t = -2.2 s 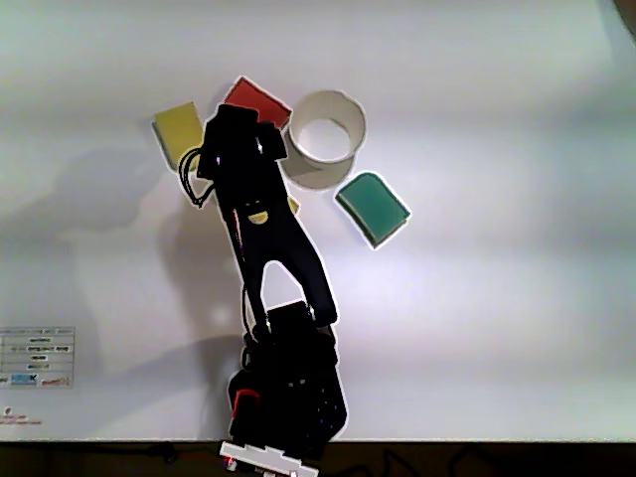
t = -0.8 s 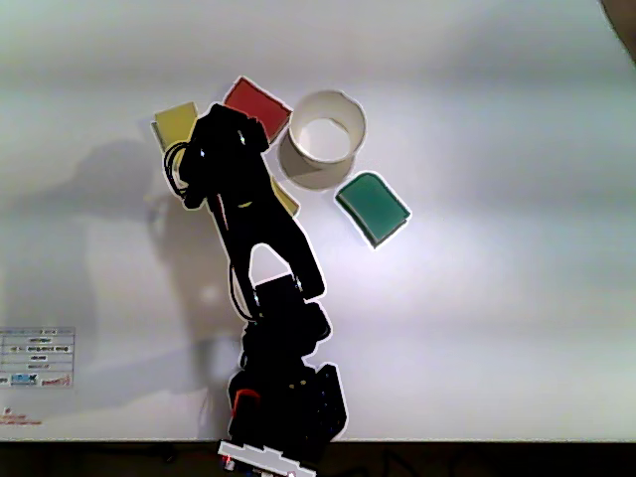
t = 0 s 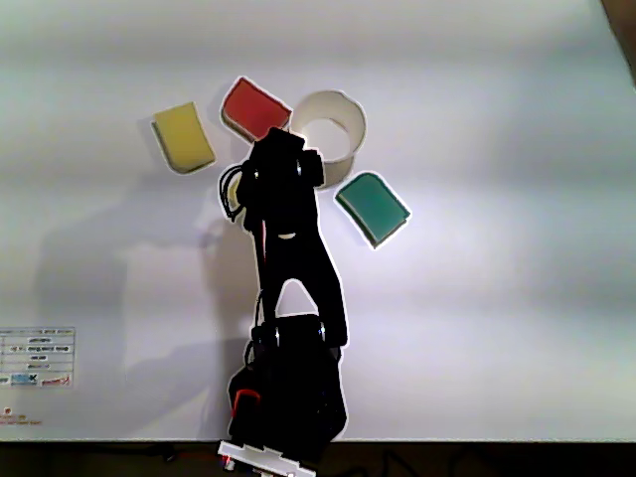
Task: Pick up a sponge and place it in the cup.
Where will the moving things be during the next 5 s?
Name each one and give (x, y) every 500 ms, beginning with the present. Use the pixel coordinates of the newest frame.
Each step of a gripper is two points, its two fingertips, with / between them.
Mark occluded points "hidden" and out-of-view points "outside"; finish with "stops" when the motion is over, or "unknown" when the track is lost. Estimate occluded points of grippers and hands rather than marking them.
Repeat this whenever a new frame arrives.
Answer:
yellow sponge: (261, 201) (261, 201) hidden hidden hidden hidden (334, 118) (338, 98) (340, 120) (341, 126) (341, 126)
white paper cup: (327, 128) (329, 126) (332, 123) (336, 122) (340, 121) (340, 121) (340, 121) hidden (340, 121) stops
black robot gripper: (263, 197)/(299, 159) (270, 212)/(307, 168) (265, 203)/(295, 167) (264, 188)/(287, 165) (265, 176)/(284, 159) (301, 155)/(320, 139) (323, 134)/(342, 119) (327, 114)/(346, 99) (334, 121)/(366, 99) (337, 154)/(365, 138) (339, 192)/(358, 185)

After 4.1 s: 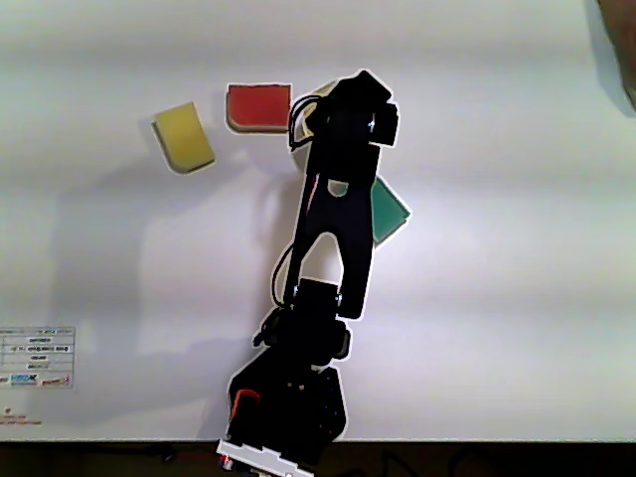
black robot gripper: (335, 123)/(371, 100) (337, 161)/(364, 147) (339, 199)/(356, 194) (337, 235)/(347, 237) (320, 253)/(330, 255) (308, 255)/(318, 256) (297, 255)/(307, 255) stops

